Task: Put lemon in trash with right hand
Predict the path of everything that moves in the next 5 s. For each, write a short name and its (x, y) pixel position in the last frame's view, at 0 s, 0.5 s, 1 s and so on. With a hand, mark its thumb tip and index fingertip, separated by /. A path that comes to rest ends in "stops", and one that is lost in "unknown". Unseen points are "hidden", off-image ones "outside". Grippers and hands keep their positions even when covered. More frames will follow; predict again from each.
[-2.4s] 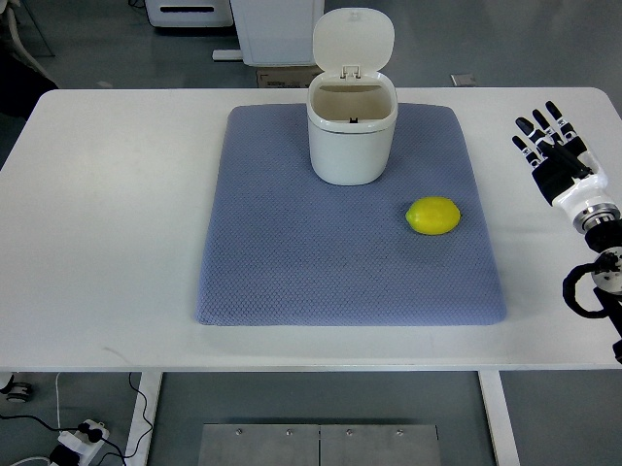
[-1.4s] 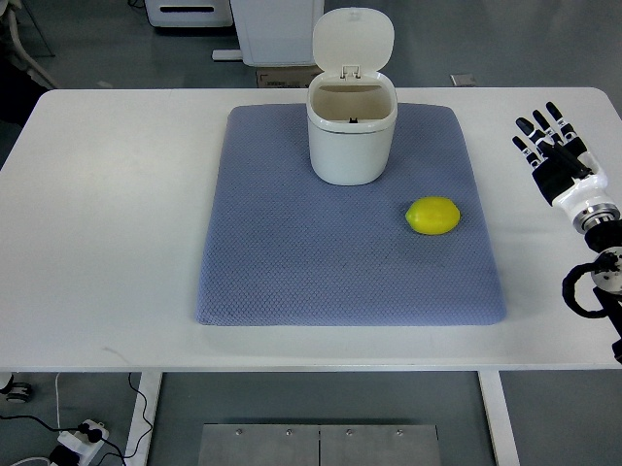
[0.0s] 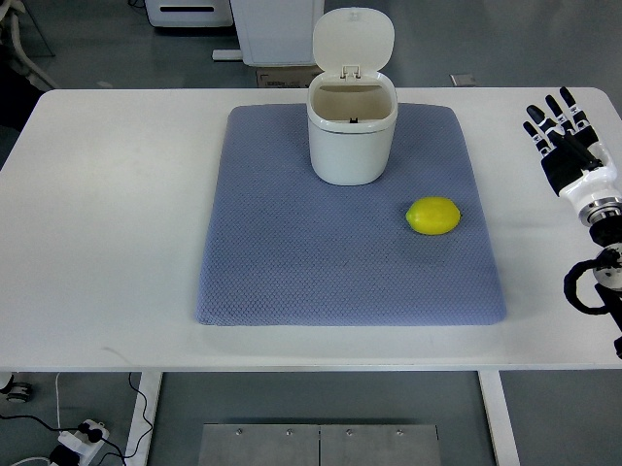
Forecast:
black and white robot hand: (531, 108)/(563, 88) (521, 124)/(547, 83) (511, 139)/(531, 77) (501, 156)/(509, 81) (490, 173)/(479, 99) (479, 190)/(448, 116) (474, 171)/(451, 97) (474, 177)/(447, 103) (476, 208)/(435, 137) (474, 218)/(429, 154) (455, 224)/(408, 161)
human hand: outside outside outside outside outside (48, 65)/(44, 77) (26, 82)/(20, 94) outside outside (26, 80)/(18, 94) (70, 62)/(64, 76)

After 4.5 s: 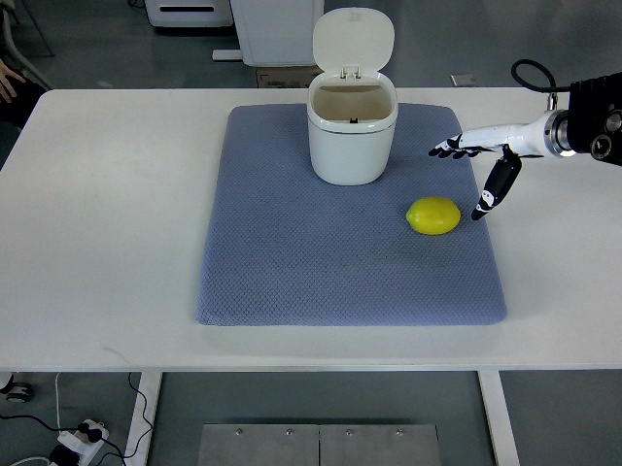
yellow lemon: (433, 216) (433, 216) (433, 216) (433, 216) (433, 216) (433, 216) (434, 216) (434, 220) (432, 222) (440, 208) (456, 171)
black and white robot hand: (474, 217)/(430, 153) (456, 223)/(409, 161) (439, 230)/(393, 168) (438, 235)/(397, 182) (433, 235)/(396, 193) (429, 232)/(396, 198) (429, 233)/(397, 201) (426, 235)/(403, 211) (422, 236)/(402, 215) (429, 222)/(410, 200) (444, 183)/(425, 162)
human hand: (24, 81)/(16, 95) (70, 62)/(64, 76) (69, 65)/(62, 80) (58, 69)/(50, 84) stops

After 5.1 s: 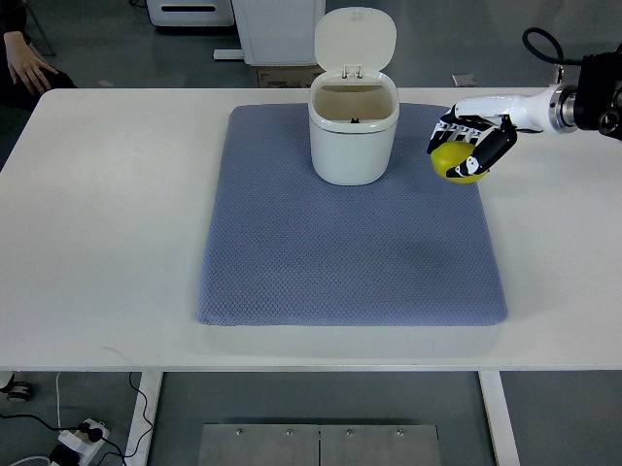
yellow lemon: (460, 162) (462, 107) (416, 86) (370, 66) (362, 69) (355, 73) (347, 76) (348, 80) hidden hidden hidden
black and white robot hand: (448, 174)/(429, 152) (449, 118)/(430, 95) (401, 94)/(386, 68) (355, 71)/(344, 43) (346, 74)/(337, 46) (338, 77)/(330, 49) (330, 81)/(323, 52) (335, 83)/(326, 49) (341, 90)/(329, 40) (344, 92)/(330, 51) (408, 79)/(394, 44)
human hand: (57, 73)/(50, 88) (55, 73)/(48, 88) (53, 73)/(46, 89) (51, 74)/(45, 89) (50, 75)/(43, 90) (48, 76)/(41, 90) (47, 78)/(40, 90) stops

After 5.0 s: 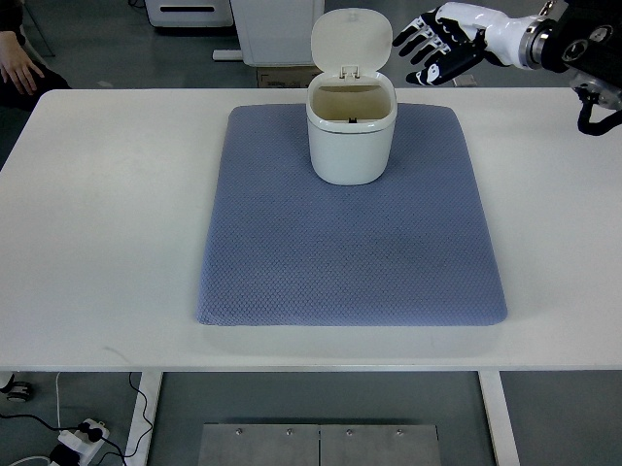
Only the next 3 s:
black and white robot hand: (408, 79)/(394, 44) (433, 73)/(444, 34) (459, 67)/(495, 25) (470, 83)/(518, 45) (463, 128)/(501, 107) (490, 95)/(519, 94) (490, 97)/(527, 92)

